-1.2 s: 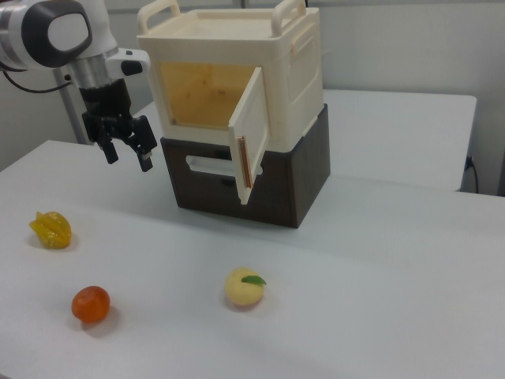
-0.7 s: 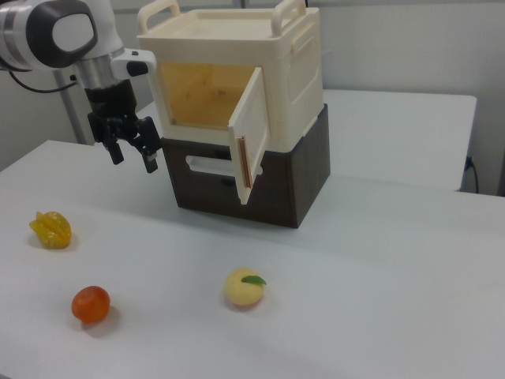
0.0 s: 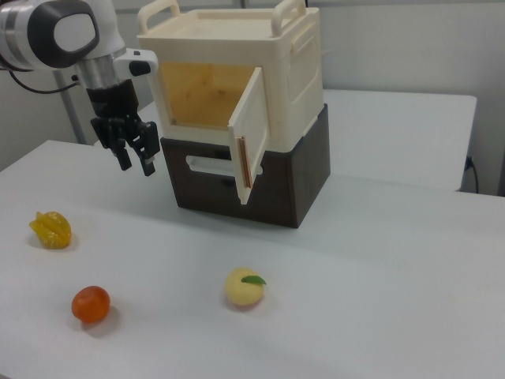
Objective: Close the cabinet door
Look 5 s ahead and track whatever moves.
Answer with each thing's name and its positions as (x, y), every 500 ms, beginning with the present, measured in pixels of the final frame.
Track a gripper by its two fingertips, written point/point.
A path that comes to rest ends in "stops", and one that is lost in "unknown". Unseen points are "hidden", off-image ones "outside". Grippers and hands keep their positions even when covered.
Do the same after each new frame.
cream cabinet door: (249, 133) (249, 133) (249, 133) (249, 133) (249, 133) (243, 130) (227, 123) (210, 116) (208, 106) (215, 98) (215, 98)
gripper: (151, 173)/(127, 167) (141, 173)/(141, 173) (153, 146)/(152, 146) (192, 89)/(192, 89) (258, 89)/(257, 89) (274, 116)/(274, 116) (249, 107)/(248, 107) (209, 102)/(209, 102) (199, 83)/(199, 82) (202, 82)/(202, 82) (181, 116)/(181, 116)

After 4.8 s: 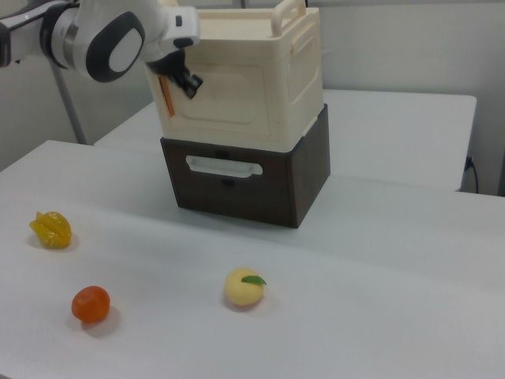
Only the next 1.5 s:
gripper: (193, 94)/(192, 94) (162, 144)/(162, 144) (149, 158)/(148, 158) (160, 160)/(135, 159)

